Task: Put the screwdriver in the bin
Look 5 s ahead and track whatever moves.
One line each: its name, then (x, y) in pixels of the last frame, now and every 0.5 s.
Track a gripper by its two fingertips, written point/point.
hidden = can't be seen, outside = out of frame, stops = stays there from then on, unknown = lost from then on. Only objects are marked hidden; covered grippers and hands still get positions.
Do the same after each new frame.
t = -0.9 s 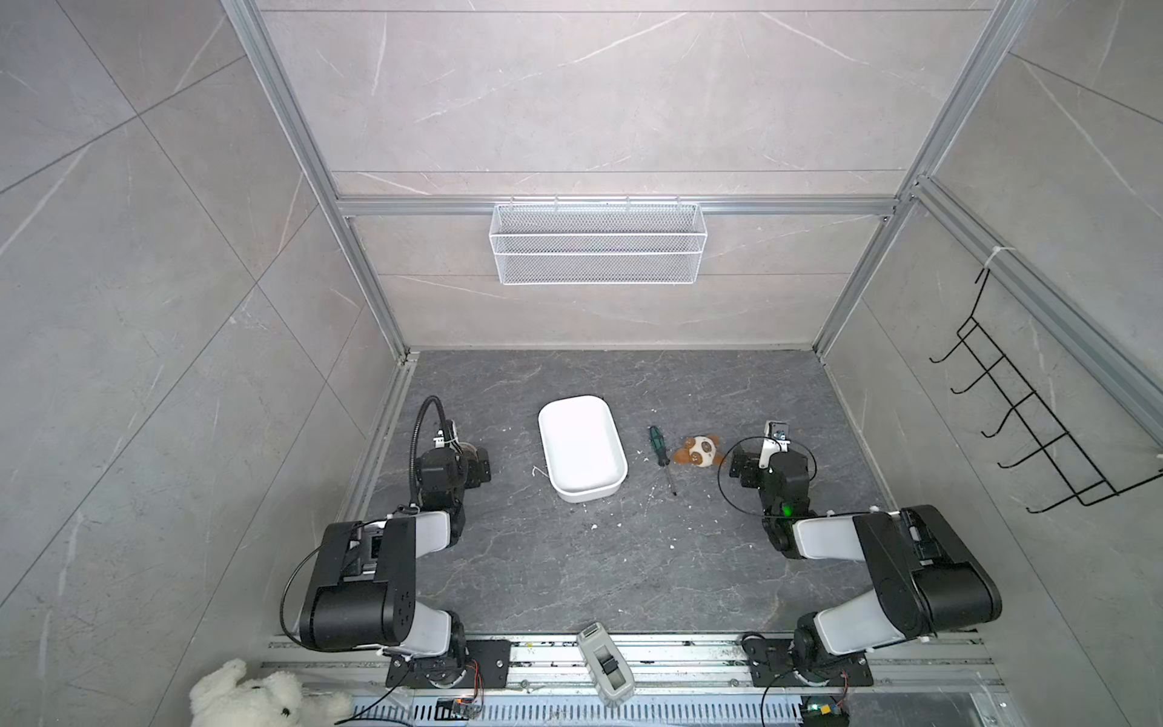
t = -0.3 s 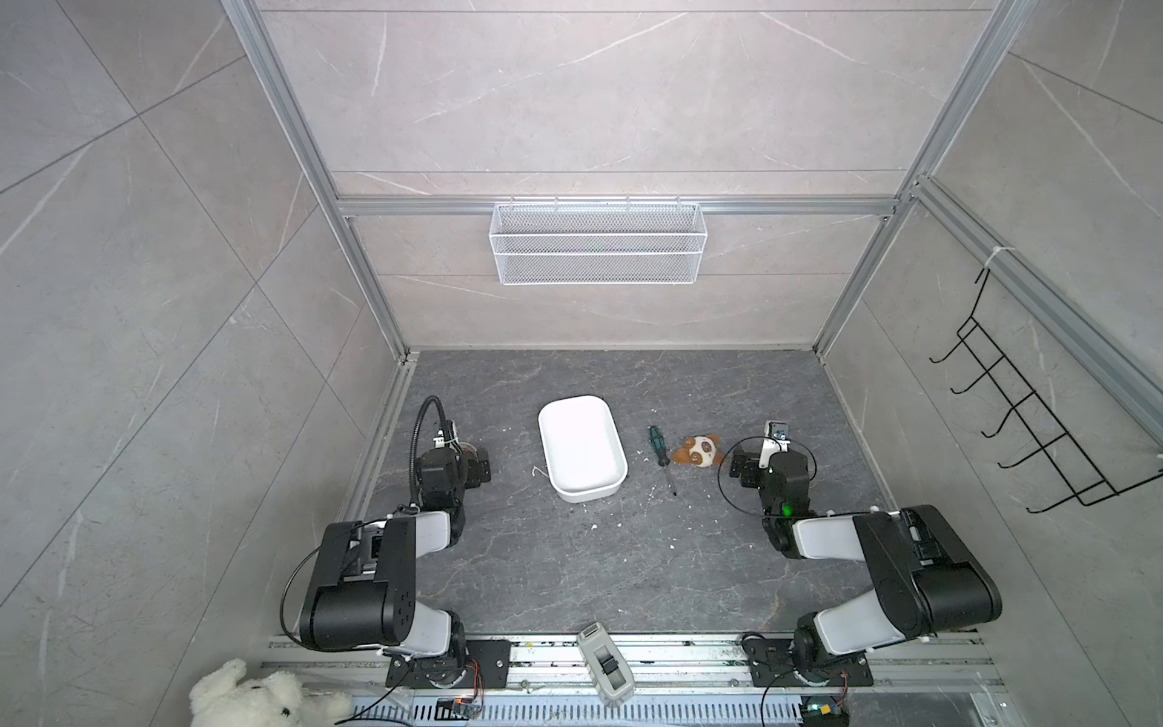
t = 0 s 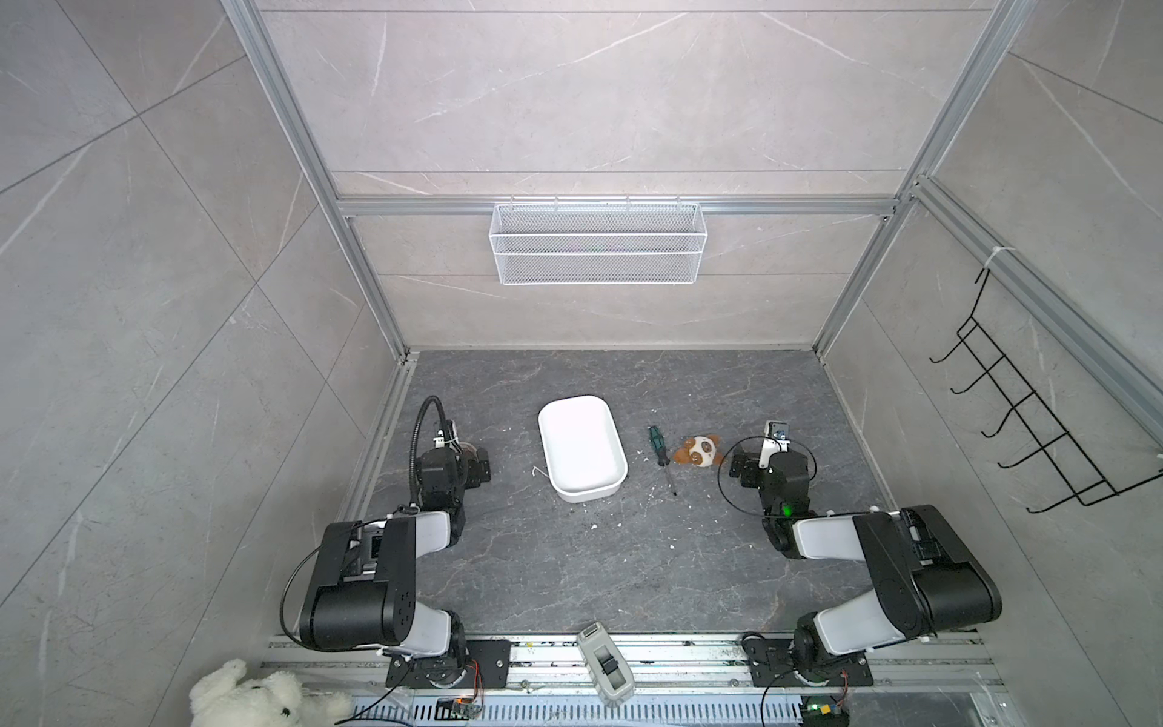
left gripper: (487, 474)/(485, 456) (487, 474)/(485, 456) (483, 447)/(482, 427) (509, 488)/(509, 464) (501, 486)/(500, 465) (498, 483)/(496, 463) (511, 514)/(505, 491) (509, 514)/(503, 491) (507, 508)/(499, 485) stops
right gripper: (732, 474)/(734, 456) (732, 474)/(734, 456) (730, 478)/(732, 460) (729, 411)/(734, 394) (678, 450)/(680, 429) (643, 458)/(645, 438) (649, 442)/(642, 425) (651, 447)/(665, 443) stops

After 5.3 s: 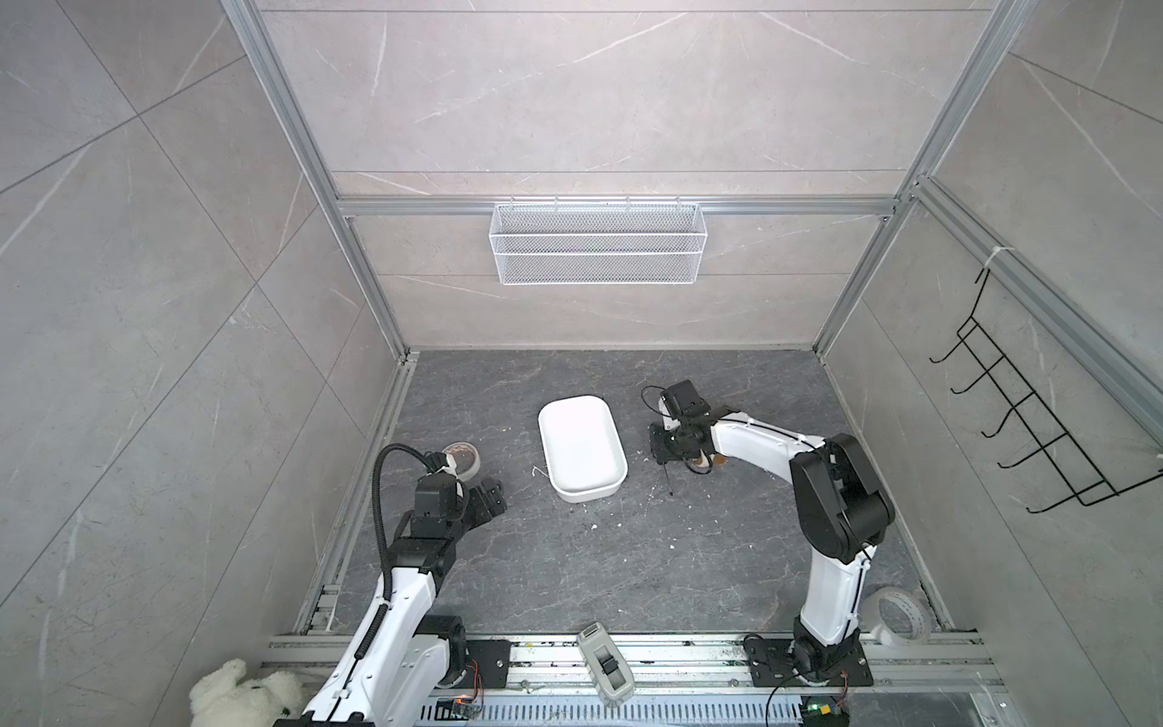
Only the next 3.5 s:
green-handled screwdriver: (661, 456) (612, 438) (585, 452) (571, 453) (558, 460) stops
left gripper: (505, 507)/(496, 483) (505, 507)/(496, 483) (505, 507)/(496, 483) (505, 507)/(496, 483) (505, 506)/(496, 483) (503, 500)/(496, 477) (497, 486)/(495, 464) (491, 482)/(489, 460)
right gripper: (652, 447)/(665, 443) (603, 429)/(616, 425) (577, 443)/(591, 440) (587, 438)/(595, 426) (664, 449)/(662, 427) (741, 472)/(741, 454) (731, 475)/(734, 457) (728, 476)/(731, 458)

